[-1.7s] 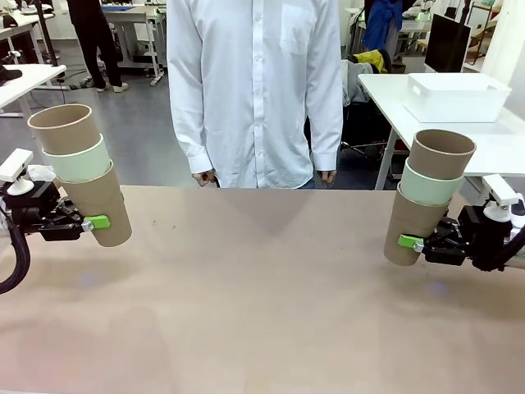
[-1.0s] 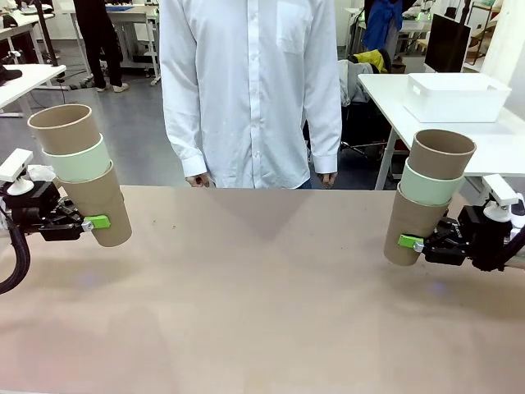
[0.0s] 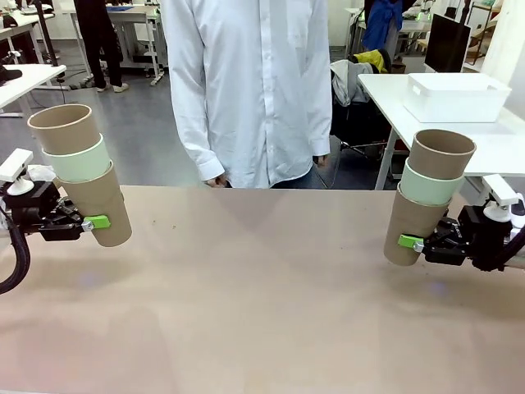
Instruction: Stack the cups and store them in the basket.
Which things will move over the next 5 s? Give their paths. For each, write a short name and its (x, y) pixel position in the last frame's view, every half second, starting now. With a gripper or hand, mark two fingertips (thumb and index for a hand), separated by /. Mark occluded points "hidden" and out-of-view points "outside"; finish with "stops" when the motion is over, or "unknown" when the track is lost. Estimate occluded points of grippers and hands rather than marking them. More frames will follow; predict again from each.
white plastic basket: (456, 98) (456, 98) (456, 98) (456, 98) (456, 98) (456, 98) (456, 92) (449, 74) (425, 60) (403, 68) (396, 74)
hand on the left: (226, 185)/(221, 189) (251, 185)/(247, 190) (309, 164)/(305, 168) (356, 148)/(353, 153) (421, 117)/(421, 124) (493, 74)/(497, 79) (503, 78)/(510, 83) (489, 62)/(495, 69) (449, 51)/(448, 58) (415, 62)/(408, 69) (394, 69)/(383, 76)
hand on the right: (317, 162)/(321, 167) outside outside outside outside (413, 77)/(411, 89) (417, 72)/(414, 84) (417, 61)/(413, 72) outside (401, 39)/(398, 47) (413, 45)/(412, 56)

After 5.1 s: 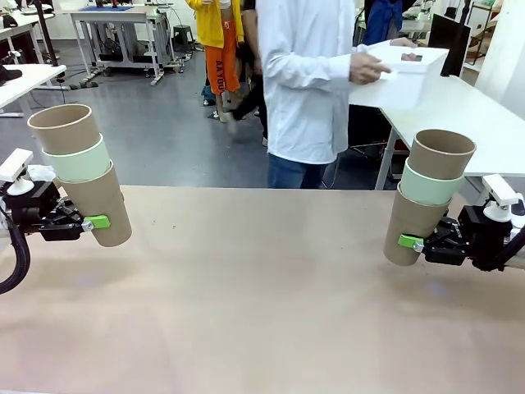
brown and green cup stack: (84, 173) (84, 173) (84, 173) (84, 173) (84, 173) (84, 173) (84, 173) (84, 173) (82, 171) (81, 169) (80, 152)
white plastic basket: (395, 76) (345, 103) (303, 122) (273, 166) (262, 202) (258, 221) (257, 224) (257, 220) (259, 222) (261, 224) (262, 226)
hand on the left: (390, 71)/(378, 78) (293, 80)/(293, 94) (235, 92)/(231, 106) (194, 128)/(186, 141) (175, 159)/(165, 172) (165, 176)/(155, 190) (165, 179)/(156, 193) (165, 174)/(155, 187) (165, 184)/(156, 196) (166, 193)/(156, 204) (165, 200)/(156, 211)
hand on the right: (415, 46)/(414, 57) (393, 68)/(393, 80) (368, 89)/(372, 100) (356, 134)/(364, 145) (356, 170)/(364, 180) (356, 190)/(364, 200) (357, 194)/(365, 204) (358, 190)/(366, 202) (357, 185)/(366, 197) (356, 180)/(365, 192) (355, 179)/(365, 191)
robot's left gripper: (109, 221)/(123, 197) (109, 221)/(123, 197) (109, 221)/(123, 197) (109, 221)/(123, 197) (109, 221)/(123, 197) (109, 221)/(123, 197) (109, 221)/(123, 197) (109, 221)/(123, 197) (109, 221)/(123, 197) (109, 221)/(123, 197) (96, 203)/(111, 180)

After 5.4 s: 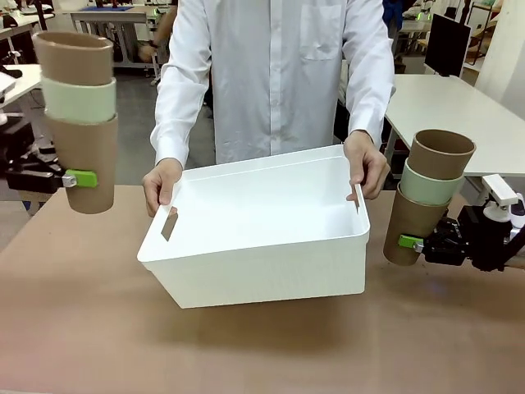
brown and green cup stack: (80, 120) (148, 144) (216, 168) (250, 199) (255, 227) (254, 245) (250, 256) (249, 261) (249, 253) (251, 246) (252, 245)
white plastic basket: (262, 228) (262, 230) (262, 231) (262, 231) (262, 230) (262, 230) (262, 230) (263, 227) (261, 222) (261, 217) (262, 216)
hand on the left: (164, 204)/(156, 213) (164, 205)/(156, 215) (163, 206)/(155, 217) (163, 207)/(155, 218) (164, 207)/(156, 218) (165, 209)/(157, 220) (168, 213)/(160, 223) (167, 206)/(159, 217) (165, 191)/(156, 202) (165, 178)/(156, 190) (166, 176)/(157, 188)
robot's left gripper: (99, 179)/(115, 157) (176, 186)/(180, 161) (214, 212)/(213, 185) (227, 234)/(225, 208) (233, 260)/(230, 235) (237, 273)/(235, 245) (238, 263)/(237, 234) (184, 189)/(194, 168) (25, 97)/(65, 87) outside outside/(13, 96)

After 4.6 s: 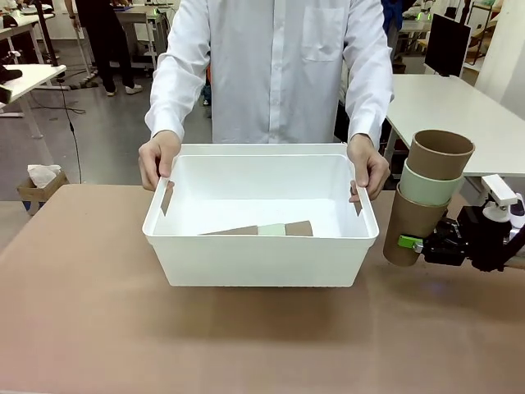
brown and green cup stack: (251, 245) (252, 245) (250, 245) (276, 256) (294, 263) (298, 265) (303, 267) (305, 268) stops
brown and green cup stack: (425, 195) (425, 195) (425, 195) (426, 194) (414, 186) (383, 169) (351, 152) (330, 146) (326, 157) (315, 171) (295, 187)
white plastic basket: (261, 216) (262, 216) (258, 214) (264, 218) (270, 221) (274, 223) (278, 225) (280, 227) (280, 229) stops
hand on the left: (165, 176)/(156, 187) (166, 176)/(157, 188) (167, 162)/(158, 174) (182, 155)/(173, 169) (191, 151)/(182, 168) (193, 152)/(185, 172) (195, 154)/(189, 175) (196, 156)/(190, 178) (195, 160)/(190, 181) stops
hand on the right: (362, 185)/(369, 195) (363, 185)/(370, 195) (359, 200)/(365, 209) (364, 214)/(370, 221) (368, 222)/(374, 230) (372, 223)/(378, 232) (377, 224)/(382, 234) (379, 225)/(384, 236) stops
robot's right gripper: (391, 216)/(396, 238) (391, 216)/(396, 238) (391, 216)/(396, 238) (391, 216)/(396, 238) (403, 196)/(407, 217) (410, 140)/(409, 155) (357, 149)/(344, 166) (343, 181)/(328, 202) (338, 189)/(325, 211) (333, 191)/(324, 215) (310, 197)/(304, 223)

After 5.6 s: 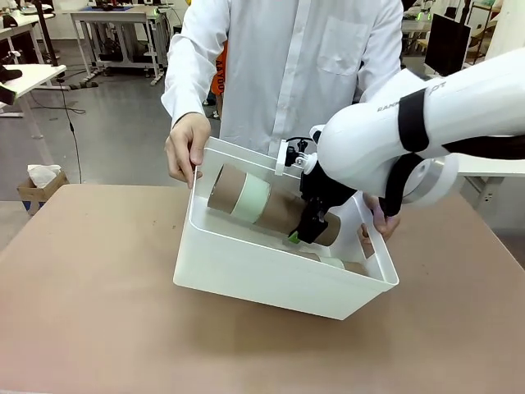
brown and green cup stack: (305, 273) (299, 270) (296, 266) (298, 263) (299, 257) (299, 247) (300, 236) (298, 210) (292, 162) (283, 145) (288, 134)
brown and green cup stack: (272, 207) (274, 215) (277, 220) (279, 221) (283, 221) (286, 213) (289, 206) (289, 186) (283, 147) (278, 130) (280, 120)
white plastic basket: (280, 231) (274, 228) (272, 226) (273, 223) (275, 219) (275, 212) (275, 205) (277, 185) (281, 144) (277, 130) (280, 120)
hand on the left: (196, 163)/(191, 185) (191, 159)/(186, 180) (188, 156)/(182, 176) (189, 154)/(184, 174) (188, 155)/(183, 173) (185, 155)/(180, 171) (181, 156)/(176, 170) (186, 141)/(181, 154) (203, 103)/(199, 115) (204, 97)/(203, 110) (206, 89)/(208, 104)
hand on the right: (381, 230)/(385, 240) (375, 227)/(379, 238) (372, 224)/(377, 235) (374, 221)/(378, 232) (375, 213)/(379, 224) (374, 196)/(379, 208) (374, 180)/(379, 191) (370, 155)/(375, 166) (361, 118)/(365, 129) (342, 102)/(347, 111) (336, 88)/(342, 95)
robot's right gripper: (295, 215)/(290, 241) (293, 221)/(288, 247) (294, 216)/(289, 245) (321, 159)/(313, 189) (417, 94)/(414, 117) (487, 114)/(497, 143) stops

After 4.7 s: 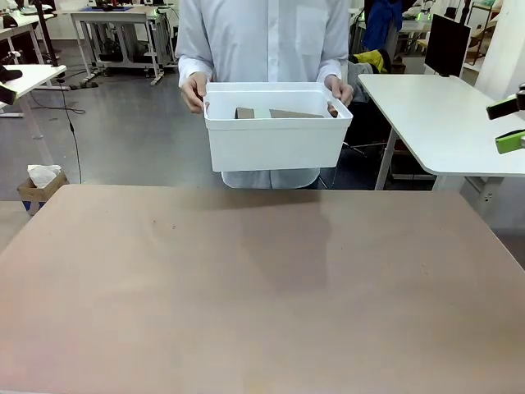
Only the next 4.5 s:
brown and green cup stack: (282, 140) (292, 130) (339, 113) (392, 84) (417, 75) (436, 82) (454, 88) (461, 95) (459, 100) (458, 105)
brown and green cup stack: (277, 124) (281, 117) (326, 103) (378, 80) (402, 73) (420, 81) (438, 88) (445, 95) (443, 100) (442, 105)
white plastic basket: (276, 126) (283, 116) (332, 99) (386, 76) (409, 69) (427, 76) (446, 83) (453, 89) (453, 95) (453, 100)
hand on the left: (202, 94)/(203, 108) (209, 86)/(212, 102) (280, 78)/(285, 91) (373, 71)/(367, 77) (418, 63)/(412, 70) (442, 71)/(436, 78) (466, 80)/(461, 87) (457, 93)/(453, 100) (427, 109)/(423, 117) (404, 121)/(399, 130)
hand on the right: (336, 96)/(342, 104) (336, 82)/(342, 89) (374, 66)/(374, 78) (400, 40)/(399, 51) (395, 39)/(392, 46) (411, 46)/(409, 54) (427, 54)/(426, 62) outside outside outside

